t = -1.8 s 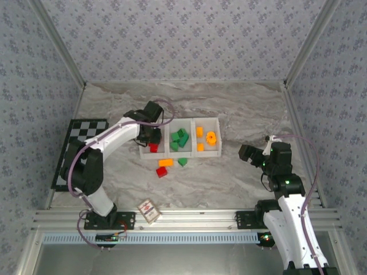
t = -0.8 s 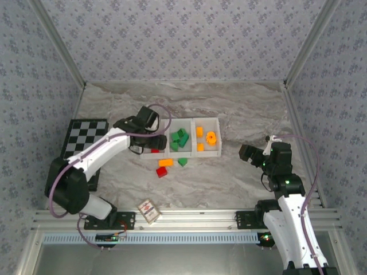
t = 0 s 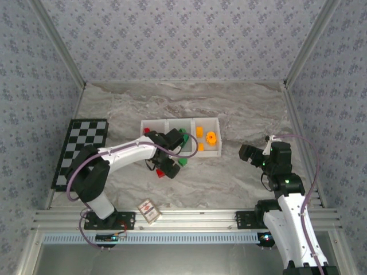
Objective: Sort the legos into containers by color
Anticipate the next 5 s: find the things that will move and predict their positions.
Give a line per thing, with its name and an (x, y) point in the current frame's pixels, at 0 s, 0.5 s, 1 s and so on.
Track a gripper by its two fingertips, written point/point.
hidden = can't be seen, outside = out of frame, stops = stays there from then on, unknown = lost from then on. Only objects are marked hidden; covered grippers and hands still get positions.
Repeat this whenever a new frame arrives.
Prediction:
red square lego: (162, 172) (162, 172) (161, 172) (158, 170) hidden (158, 131) (160, 130) hidden (161, 130) stops
robot's left gripper: (155, 161)/(171, 173) (157, 166)/(167, 173) (157, 168)/(165, 174) (157, 170)/(163, 174) (149, 142)/(156, 143) (152, 123)/(159, 124) (151, 125)/(161, 126) (149, 130)/(164, 132) (168, 158)/(185, 158) (176, 164)/(196, 162) (179, 162)/(196, 160)

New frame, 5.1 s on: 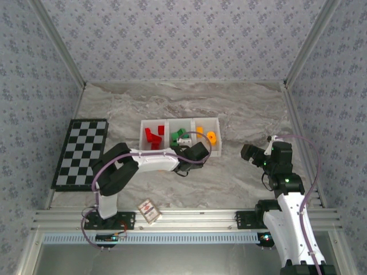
robot's left gripper: (180, 161)/(196, 159) (179, 160)/(189, 159) (177, 159)/(184, 158) (175, 146)/(182, 145) (172, 128)/(180, 128) (169, 128)/(183, 129) (156, 143)/(176, 149) (156, 164)/(172, 175) (152, 161)/(167, 171) (156, 164)/(167, 171) (160, 166)/(166, 169)

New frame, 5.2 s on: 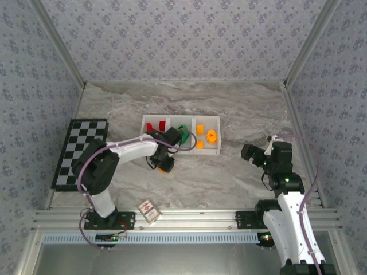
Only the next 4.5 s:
long orange lego: (164, 168) (181, 152) (197, 136) (204, 132) stops
robot's left gripper: (161, 166)/(167, 169) (179, 137)/(185, 139) (202, 127)/(208, 129) (205, 127)/(214, 129) (195, 125)/(208, 128) (141, 123)/(162, 125) (92, 149)/(114, 142) (92, 152)/(112, 145) (104, 137)/(123, 134) (104, 133)/(123, 131)
robot's right gripper: (246, 148)/(265, 155) (246, 148)/(265, 155) (246, 148)/(265, 155) (246, 148)/(265, 155) (246, 148)/(265, 155) (248, 146)/(266, 154) (243, 134)/(262, 137) (242, 131)/(262, 131) (245, 131)/(265, 132) (245, 130)/(265, 131)

